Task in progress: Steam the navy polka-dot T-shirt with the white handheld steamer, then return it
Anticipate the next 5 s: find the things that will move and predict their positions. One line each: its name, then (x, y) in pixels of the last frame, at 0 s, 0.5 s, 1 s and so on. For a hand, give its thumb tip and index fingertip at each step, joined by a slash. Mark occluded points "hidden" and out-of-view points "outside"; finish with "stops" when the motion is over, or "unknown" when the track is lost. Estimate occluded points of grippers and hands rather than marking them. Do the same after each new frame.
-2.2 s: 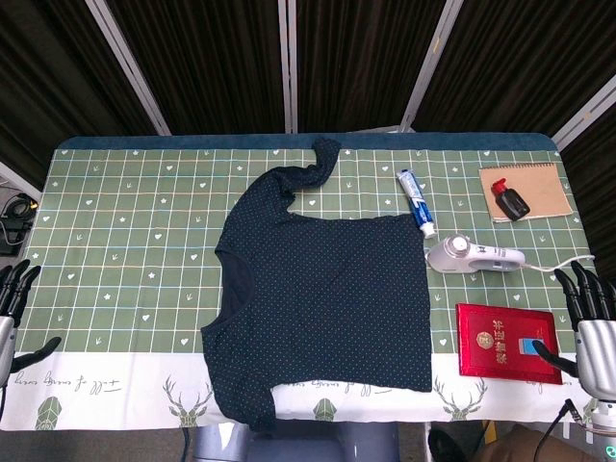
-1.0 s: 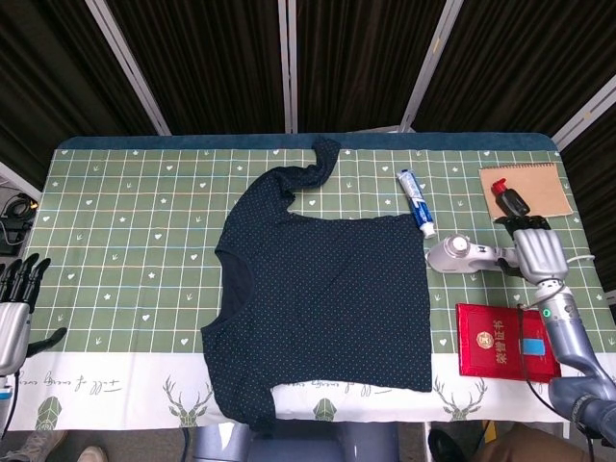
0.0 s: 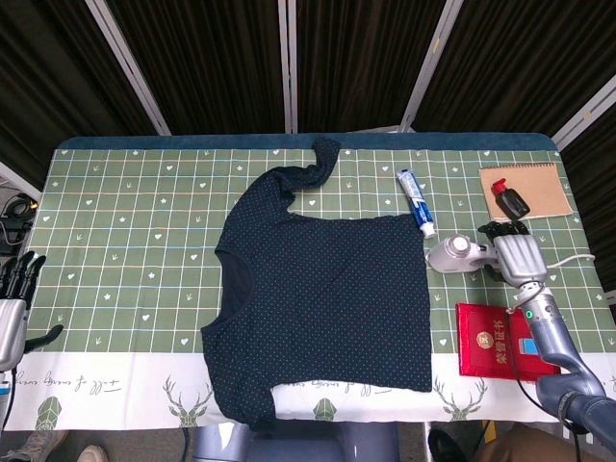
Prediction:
white handheld steamer: (472, 256) (472, 256) (470, 252) (445, 254) (377, 283) (333, 322) (331, 332) (348, 323) (380, 307) (377, 315) (356, 335)
right robot hand: (485, 266)/(478, 229) (482, 262)/(476, 231) (479, 257)/(476, 236) (457, 258)/(449, 236) (392, 279)/(375, 259) (344, 311)/(326, 292) (342, 323)/(323, 304) (359, 316)/(340, 296) (392, 301)/(374, 282) (389, 309)/(370, 290) (367, 326)/(348, 307)

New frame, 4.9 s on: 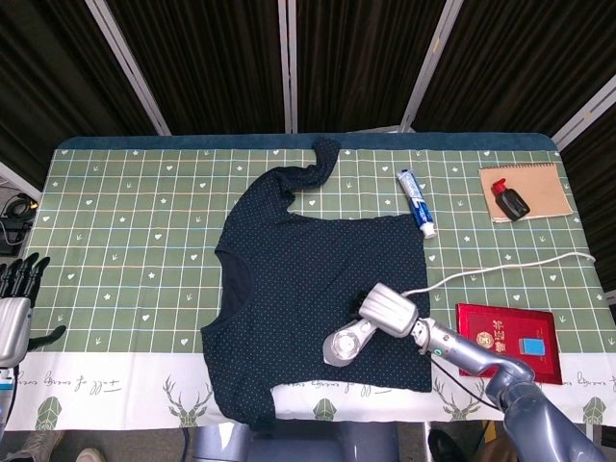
white handheld steamer: (358, 332) (361, 332) (384, 316) (389, 318) (370, 342) (380, 334) (390, 328) (390, 330) (375, 346) (416, 272) (462, 254)
right robot hand: (371, 323)/(351, 305) (371, 324)/(352, 304) (395, 309)/(376, 288) (400, 311)/(380, 290) (380, 333)/(359, 313) (391, 326)/(371, 306) (401, 320)/(382, 300) (401, 322)/(382, 302) (387, 336)/(367, 319) (431, 270)/(415, 247) (478, 259)/(460, 227)

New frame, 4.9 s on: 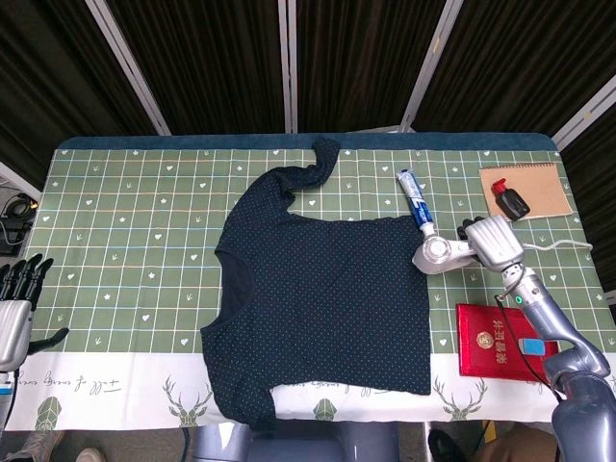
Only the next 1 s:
white handheld steamer: (459, 253) (475, 260) (475, 260)
right robot hand: (475, 257)/(459, 231) (486, 265)/(466, 212) (487, 272)/(468, 216)

